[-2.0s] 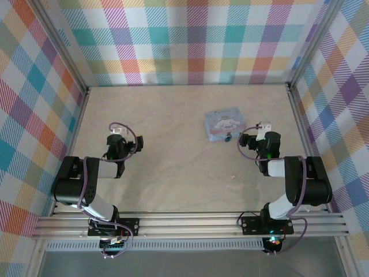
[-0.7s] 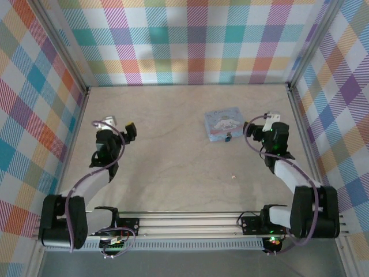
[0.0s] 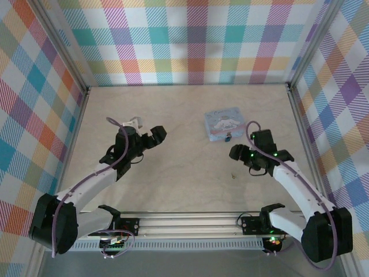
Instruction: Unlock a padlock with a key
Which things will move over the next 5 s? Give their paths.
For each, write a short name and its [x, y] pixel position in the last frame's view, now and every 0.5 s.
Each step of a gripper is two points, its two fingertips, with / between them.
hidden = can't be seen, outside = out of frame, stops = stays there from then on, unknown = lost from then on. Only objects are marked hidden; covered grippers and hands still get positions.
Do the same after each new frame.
small metal key: [234, 177] [234, 177] [234, 177] [234, 177] [233, 178] hidden hidden hidden [206, 139] [205, 139] [203, 138]
robot's left gripper: [149, 135]/[163, 129] [152, 134]/[167, 128] [152, 133]/[166, 127] [151, 134]/[166, 128] [150, 133]/[165, 127] [151, 133]/[166, 127] [176, 131]/[185, 125] [197, 133]/[202, 130] [205, 136]/[208, 134] [205, 135]/[206, 134] [203, 134]/[203, 134]
robot's right gripper: [235, 152]/[248, 158] [231, 172]/[241, 175] [234, 172]/[240, 174] [235, 173]/[239, 175] [233, 174]/[234, 174] [231, 172]/[232, 173] [222, 154]/[223, 154] [213, 138]/[213, 138] [210, 134]/[210, 135] [209, 135]/[209, 135] [209, 134]/[212, 136]

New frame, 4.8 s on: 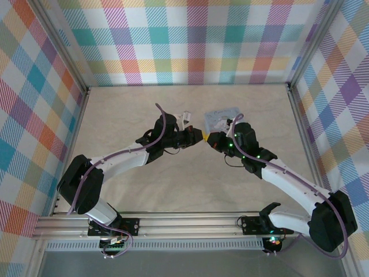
small blue padlock: hidden hidden hidden hidden hidden hidden hidden [228, 138] [228, 138] [227, 139] [220, 143]
robot's left gripper: [205, 135]/[205, 135] [199, 129]/[199, 129] [201, 129]/[201, 129] [201, 128]/[201, 128] [201, 127]/[201, 128] [200, 127]/[200, 127] [195, 124]/[202, 127] [198, 119]/[209, 120] [224, 122]/[235, 123] [221, 129]/[232, 131] [212, 133]/[223, 137]
robot's right gripper: [209, 135]/[209, 135] [212, 135]/[217, 136] [201, 133]/[204, 132] [201, 132]/[203, 132] [200, 133]/[202, 132] [202, 132]/[202, 132] [207, 137]/[207, 137] [237, 146]/[237, 147] [253, 153]/[253, 153] stops

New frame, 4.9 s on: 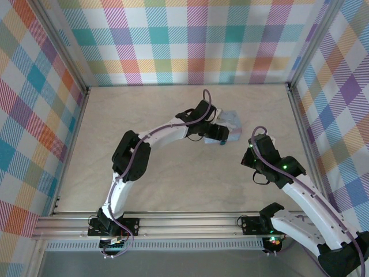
small metal key: hidden hidden [210, 145] [209, 142] [206, 138] [204, 133] [202, 131] stops
small blue padlock: [223, 141] [208, 147] [193, 153] [187, 155] [186, 155] [185, 153] [185, 152] [185, 152] hidden hidden hidden
light blue cartoon box: [222, 127] [213, 135] [203, 142] [199, 145] [199, 145] [197, 143] stops
robot's left gripper: [216, 132]/[227, 135] [190, 137]/[202, 139] [181, 139]/[194, 141] [177, 152]/[188, 154] [177, 155]/[188, 158] [179, 153]/[190, 157] [179, 154]/[188, 157] [181, 152]/[188, 155] [183, 150]/[188, 154] [184, 150]/[190, 154] [186, 151]/[191, 154]
robot's right gripper: [253, 153]/[253, 153] [237, 149]/[238, 149] [215, 147]/[215, 147] [215, 141]/[215, 141] [210, 137]/[210, 137] [206, 132]/[206, 132] [204, 129]/[204, 129] stops

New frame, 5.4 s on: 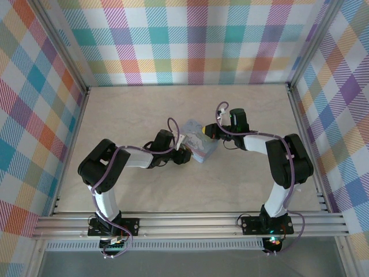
small metal key: [202, 130] [202, 130] [207, 133] [204, 145] [202, 153] [200, 158] stops
robot's left gripper: [186, 151]/[192, 154] [187, 152]/[192, 154] [188, 153]/[191, 154] [188, 152]/[191, 152] [191, 151]/[194, 151] [194, 152]/[197, 151] stops
robot's right gripper: [204, 129]/[204, 129] [205, 128]/[205, 128] [209, 131]/[209, 131] [211, 141]/[211, 141] [205, 161]/[205, 161] [203, 162]/[203, 162] [201, 160]/[202, 160] [202, 159]/[202, 159] stops

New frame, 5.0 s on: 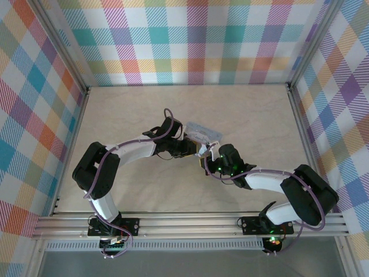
robot's left gripper: [194, 152]/[197, 152] [194, 152]/[197, 151] [195, 152]/[197, 151] [194, 151]/[197, 150] [194, 150]/[197, 149] [195, 148]/[197, 148] [196, 153]/[200, 152] [189, 151]/[197, 148] [184, 154]/[190, 149] [188, 156]/[192, 151] [192, 156]/[195, 152]
robot's right gripper: [201, 157]/[202, 157] [201, 156]/[201, 156] [201, 155]/[201, 155] [201, 153]/[201, 153] [200, 151]/[200, 151] [199, 150]/[199, 150] [202, 154]/[202, 154] [200, 156]/[200, 156] [197, 158]/[197, 158] stops

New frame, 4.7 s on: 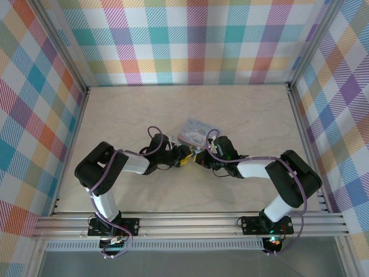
robot's left gripper: [190, 157]/[193, 152] [193, 155]/[196, 152] [195, 151]/[195, 151] stops
robot's right gripper: [196, 157]/[196, 157] [195, 157]/[195, 157] [196, 154]/[198, 155] [203, 150]/[212, 153] [201, 150]/[215, 138] [203, 165]/[210, 146] [200, 164]/[204, 151] [199, 158]/[202, 151] [199, 155]/[200, 150] [200, 151]/[200, 151] [200, 151]/[200, 151]

